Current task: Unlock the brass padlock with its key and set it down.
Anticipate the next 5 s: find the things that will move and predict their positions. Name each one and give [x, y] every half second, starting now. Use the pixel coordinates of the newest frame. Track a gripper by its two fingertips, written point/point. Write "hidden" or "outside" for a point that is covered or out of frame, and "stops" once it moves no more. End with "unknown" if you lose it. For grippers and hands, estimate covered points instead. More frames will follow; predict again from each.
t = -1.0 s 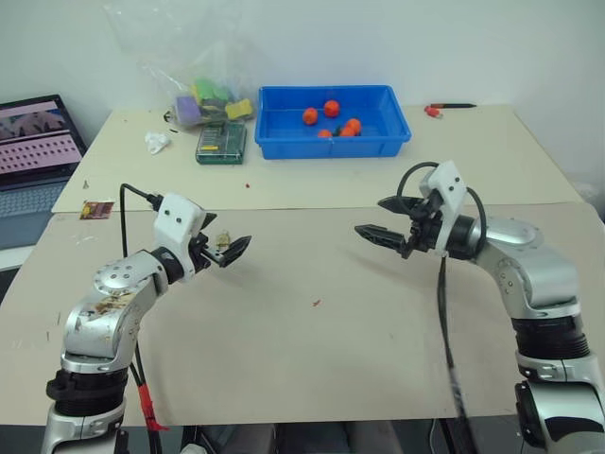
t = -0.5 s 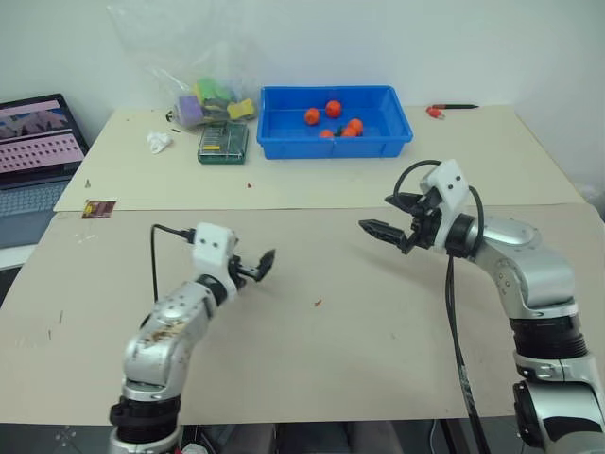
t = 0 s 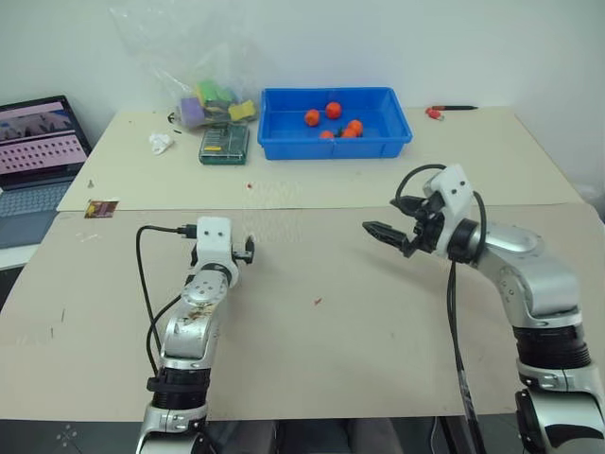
brass padlock: hidden hidden hidden [267, 231] [305, 262] [325, 286] [326, 267] [329, 250] [332, 227] stops
small metal key: hidden hidden hidden [278, 227] [320, 262] [339, 287] [340, 268] [343, 250] [346, 226] [354, 225] [353, 225]
left gripper: [199, 238]/[251, 236] [202, 238]/[251, 236] [228, 236]/[239, 236] [269, 223]/[272, 233] [310, 253]/[311, 262] [329, 276]/[330, 287] [331, 256]/[331, 269] [334, 240]/[334, 252] [337, 218]/[337, 227] [342, 217]/[344, 234] [341, 215]/[341, 235]
right gripper: [362, 224]/[389, 201] [367, 226]/[396, 204] [370, 227]/[398, 204] [368, 224]/[393, 208] [355, 270]/[360, 247] [337, 278]/[344, 250] [336, 269]/[341, 257] [339, 249]/[342, 247] [343, 222]/[345, 228] [344, 233]/[348, 222] [342, 236]/[350, 223]

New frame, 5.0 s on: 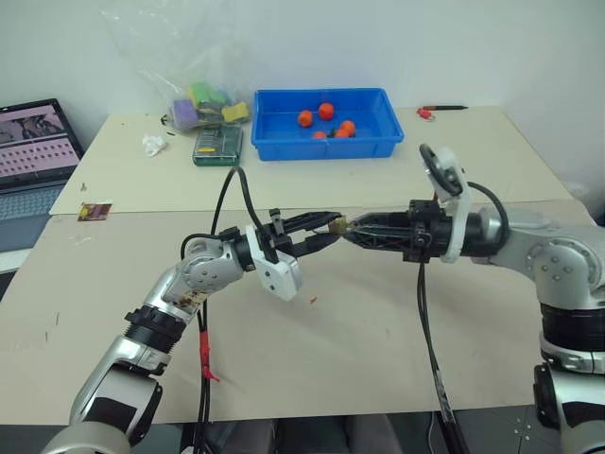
brass padlock: [335, 226] [340, 227] [346, 230] [346, 229] [345, 227] [346, 227] [351, 232] [352, 231] [352, 225] [353, 230] [353, 248]
left gripper: [341, 215]/[341, 235] [348, 216]/[348, 235] [354, 221]/[354, 240] [355, 215]/[355, 240] [356, 207]/[355, 239] [306, 209]/[318, 255] [341, 203]/[346, 207] [342, 216]/[346, 220] [341, 223]/[346, 227] [322, 224]/[332, 245] [292, 224]/[310, 269]
right gripper: [342, 236]/[350, 223] [351, 238]/[358, 228] [344, 236]/[350, 224] [344, 236]/[350, 224] [345, 236]/[352, 224] [346, 235]/[354, 224] [350, 239]/[357, 228] [350, 239]/[357, 227] [348, 229]/[356, 218] [349, 233]/[357, 222] [353, 250]/[361, 239]

